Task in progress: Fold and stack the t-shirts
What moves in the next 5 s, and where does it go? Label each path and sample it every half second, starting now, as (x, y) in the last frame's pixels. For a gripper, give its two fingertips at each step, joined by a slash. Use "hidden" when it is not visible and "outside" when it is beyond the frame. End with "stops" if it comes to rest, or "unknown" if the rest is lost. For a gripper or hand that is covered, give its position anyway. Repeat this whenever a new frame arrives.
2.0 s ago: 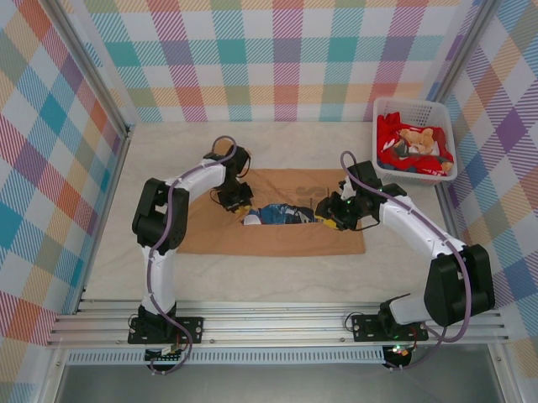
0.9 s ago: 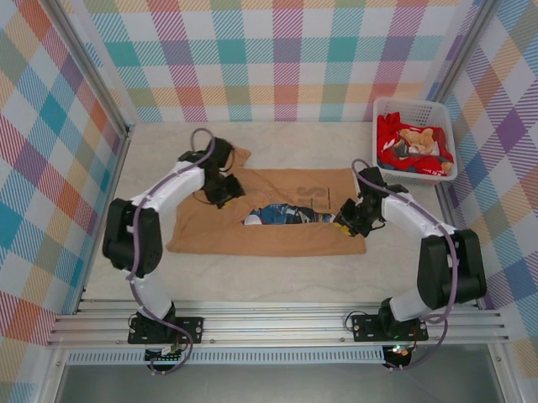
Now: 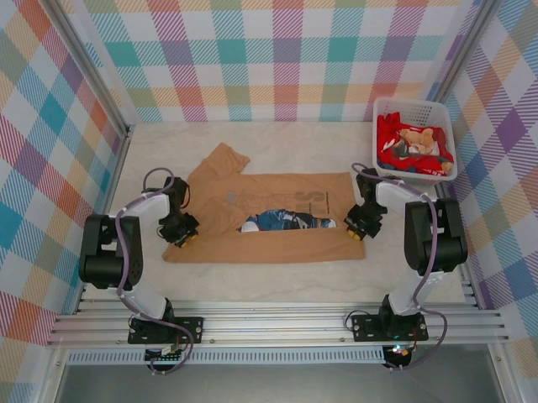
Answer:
brown t-shirt: (261, 215) (256, 226) (256, 226) (256, 226) (256, 226) (256, 226) (256, 226) (256, 226) (257, 227) (258, 234) (259, 241)
robot's left gripper: (185, 244)/(190, 240) (173, 242)/(181, 236) (198, 163)/(208, 154) (209, 149)/(219, 142) (211, 148)/(222, 141) (211, 150)/(223, 144) (214, 153)/(221, 150) (215, 154)/(215, 154) (204, 154)/(205, 154) (184, 190)/(184, 190) (171, 227)/(171, 227)
robot's right gripper: (354, 236)/(355, 237) (348, 238)/(353, 241) (343, 187)/(351, 192) (341, 181)/(349, 185) (344, 185)/(345, 186) (343, 186)/(343, 186) (342, 186)/(342, 186) (340, 187)/(340, 187) (341, 183)/(341, 183) (345, 192)/(345, 192) (348, 209)/(348, 209)

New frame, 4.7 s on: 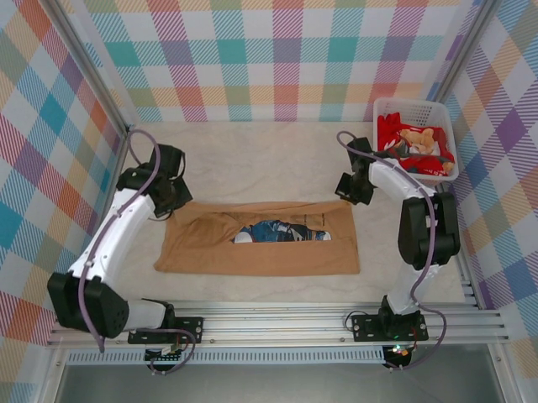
robot's left gripper: (176, 202)/(176, 202) (169, 237)/(170, 237) (169, 246)/(169, 246) (165, 250)/(172, 247) (165, 222)/(176, 214) (163, 216)/(174, 206) (172, 217)/(174, 214) (160, 222)/(169, 213) (173, 241)/(180, 234) (178, 237)/(180, 236) (176, 235)/(176, 235)
robot's right gripper: (347, 200)/(347, 200) (351, 217)/(351, 217) (353, 226)/(353, 226) (353, 230)/(360, 233) (343, 223)/(346, 225) (338, 228)/(341, 230) (339, 228)/(341, 229) (340, 227)/(343, 228) (323, 220)/(328, 222) (323, 229)/(327, 232) (323, 229)/(327, 231)

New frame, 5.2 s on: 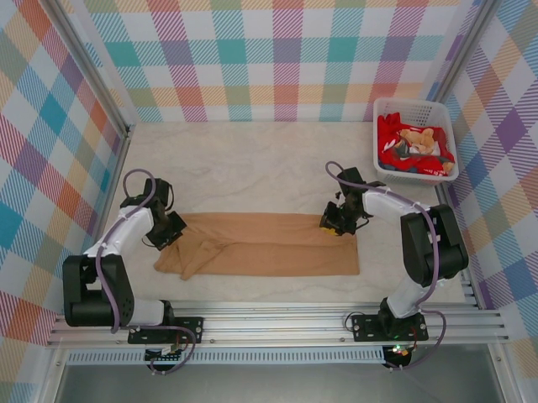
robot's left gripper: (176, 238)/(176, 238) (175, 246)/(175, 246) (177, 225)/(177, 225) (176, 213)/(176, 213) (164, 223)/(174, 216) (196, 228)/(206, 222) (204, 230)/(211, 227) (207, 234)/(207, 234) (207, 258)/(207, 258) (204, 265)/(212, 259) (204, 251)/(207, 249)

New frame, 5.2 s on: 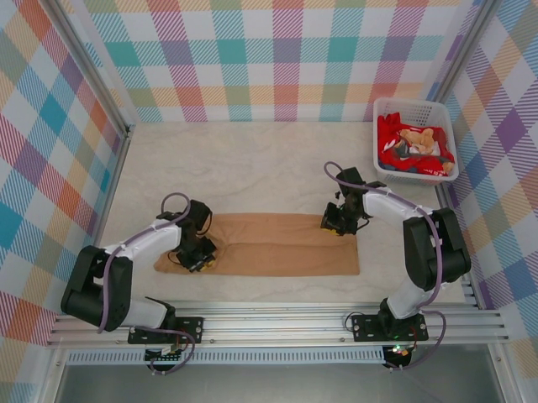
brown t-shirt: (259, 244) (259, 244) (259, 244) (259, 244) (263, 238) (277, 220) (281, 209) stops
robot's left gripper: (206, 266)/(209, 264) (209, 249)/(212, 246) (215, 243)/(218, 240) (205, 245)/(208, 241) (204, 238)/(207, 233) (244, 171)/(246, 168) (279, 152)/(282, 145) (240, 170)/(248, 163) (241, 284)/(252, 276) (248, 282)/(253, 279) (250, 281)/(251, 280)
robot's right gripper: (324, 229)/(328, 231) (325, 228)/(329, 229) (341, 241)/(343, 242) (343, 230)/(345, 231) (336, 227)/(338, 228) (340, 243)/(341, 244) (294, 258)/(297, 260) (311, 239)/(319, 244) (311, 268)/(321, 274) (308, 272)/(317, 279) (306, 277)/(313, 281)

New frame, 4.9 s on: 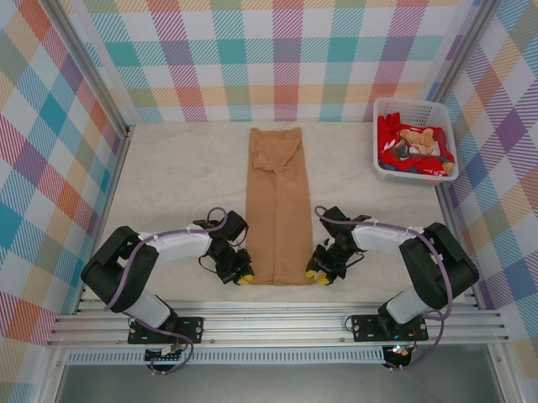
brown t-shirt: (279, 208) (279, 203) (279, 196) (277, 181) (277, 177) (277, 176) (277, 176) (282, 178) (282, 214) (283, 212) (282, 198)
robot's left gripper: (249, 281)/(251, 280) (253, 279)/(253, 279) (259, 238)/(259, 238) (253, 188)/(253, 188) (243, 183)/(254, 172) (238, 230)/(248, 220) (244, 225)/(253, 215) (253, 218)/(253, 218) (255, 252)/(255, 252) (261, 233)/(261, 233) (253, 206)/(253, 206)
robot's right gripper: (308, 277)/(315, 281) (308, 277)/(308, 277) (304, 248)/(304, 249) (300, 189)/(300, 189) (299, 171)/(308, 180) (302, 210)/(312, 219) (304, 213)/(307, 216) (307, 220)/(307, 220) (312, 254)/(312, 254) (319, 233)/(319, 233) (309, 186)/(309, 186)

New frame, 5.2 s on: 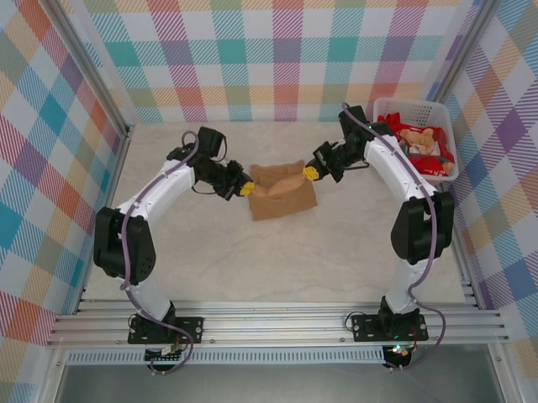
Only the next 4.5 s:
brown t-shirt: (282, 191) (282, 175) (282, 174) (282, 174) (278, 175) stops
robot's left gripper: (251, 189)/(252, 188) (248, 154)/(254, 140) (251, 173)/(258, 161) (275, 187)/(282, 176) (263, 191)/(269, 181) (270, 183)/(278, 175) (300, 197)/(306, 192) (295, 201)/(301, 196) (295, 197)/(300, 192) (298, 191)/(303, 186)
robot's right gripper: (306, 175)/(306, 175) (300, 140)/(304, 150) (306, 148)/(310, 155) (298, 158)/(299, 159) (305, 150)/(305, 151) (306, 154)/(306, 154) (295, 153)/(296, 154) (301, 149)/(302, 150) (304, 151)/(305, 152) (300, 149)/(300, 150)

